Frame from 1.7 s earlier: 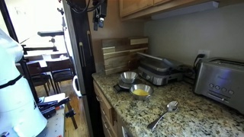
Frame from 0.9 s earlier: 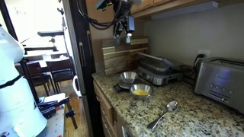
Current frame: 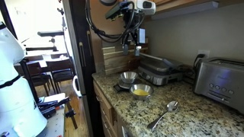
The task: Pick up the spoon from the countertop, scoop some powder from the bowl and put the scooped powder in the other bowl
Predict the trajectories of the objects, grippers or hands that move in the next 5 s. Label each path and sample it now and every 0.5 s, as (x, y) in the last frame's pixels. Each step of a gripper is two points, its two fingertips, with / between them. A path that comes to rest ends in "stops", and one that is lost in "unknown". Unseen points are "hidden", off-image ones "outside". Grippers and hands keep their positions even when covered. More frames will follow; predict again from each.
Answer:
black two-finger gripper: (125, 55)/(137, 56) (141, 72)/(157, 75) (148, 80)/(167, 84) (150, 88)/(169, 93) (153, 101)/(174, 108) (156, 109)/(178, 117) (156, 109)/(176, 118) (157, 110)/(174, 119) (163, 113)/(172, 118) (168, 114)/(170, 116) (164, 109)/(166, 110)

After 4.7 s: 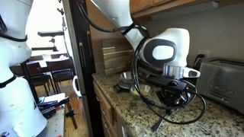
metal spoon: (166, 115) (161, 112) (161, 112) (161, 112) (161, 112) (161, 112) (161, 112) (161, 111) (162, 109) (162, 100) (154, 88)
black two-finger gripper: (168, 114)/(170, 115) (161, 105)/(163, 105) (158, 100)/(164, 102) (154, 102)/(170, 108) (154, 104)/(173, 112) (156, 107)/(169, 112) (159, 109)/(166, 112) (161, 110)/(164, 112) (161, 108)/(164, 110) (161, 99)/(164, 100) (152, 89)/(154, 89)

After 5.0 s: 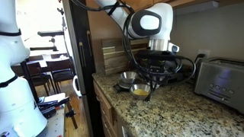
metal spoon: (154, 88) (149, 87) (146, 86) (146, 84) (145, 83) (146, 85) (146, 86) (147, 87) (148, 88) (147, 90) (145, 91)
black two-finger gripper: (152, 89)/(154, 89) (148, 88)/(150, 88) (145, 88)/(147, 88) (144, 86)/(147, 86) (144, 85)/(146, 84) (145, 86)/(147, 86) (146, 87)/(148, 86) (147, 88)/(149, 87) (147, 89)/(149, 88) (146, 92)/(149, 91) (145, 93)/(147, 92)

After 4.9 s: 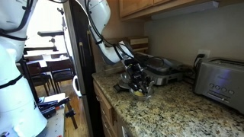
metal spoon: (146, 91) (144, 91) (143, 91) (141, 91) (142, 91) (142, 91) (143, 90) (142, 85) (140, 80) (138, 77) (137, 74)
spoonful of yellow powder: (140, 93) (138, 93) (139, 92) (139, 90) (140, 89) (140, 88) (141, 87) (140, 83) (139, 78) (135, 75) (134, 73)
black two-finger gripper: (145, 94)/(147, 92) (143, 93)/(145, 91) (141, 93)/(144, 92) (140, 93)/(143, 92) (141, 92)/(143, 91) (141, 92)/(144, 91) (142, 91)/(145, 91) (141, 86)/(143, 86) (139, 81)/(142, 81) (137, 78)/(139, 77) (136, 75)/(138, 74)

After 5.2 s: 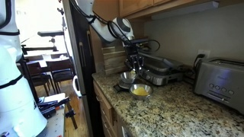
metal spoon: (137, 73) (138, 72) (139, 72) (138, 72) (137, 71) (135, 68) (136, 65) (135, 66) (136, 69) (140, 74) (148, 79)
spoonful of yellow powder: (133, 72) (134, 73) (133, 75) (133, 75) (131, 75) (130, 75) (129, 80) hidden hidden hidden hidden
black two-finger gripper: (136, 73)/(138, 73) (138, 72)/(140, 71) (138, 73)/(140, 72) (138, 72)/(139, 71) (136, 72)/(138, 70) (135, 69)/(137, 67) (136, 66)/(137, 65) (135, 67)/(137, 65) (136, 70)/(137, 68) (140, 74)/(142, 73) (149, 79)/(151, 78)

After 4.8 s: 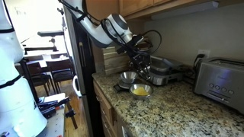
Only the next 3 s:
metal spoon: (146, 77) (152, 80) (157, 90) (161, 101) (165, 109) (165, 111) (165, 111)
black two-finger gripper: (146, 78)/(148, 78) (152, 80)/(155, 80) (157, 89)/(159, 90) (161, 100)/(164, 101) (165, 108)/(167, 109) (163, 106)/(173, 109) (161, 93)/(178, 97)

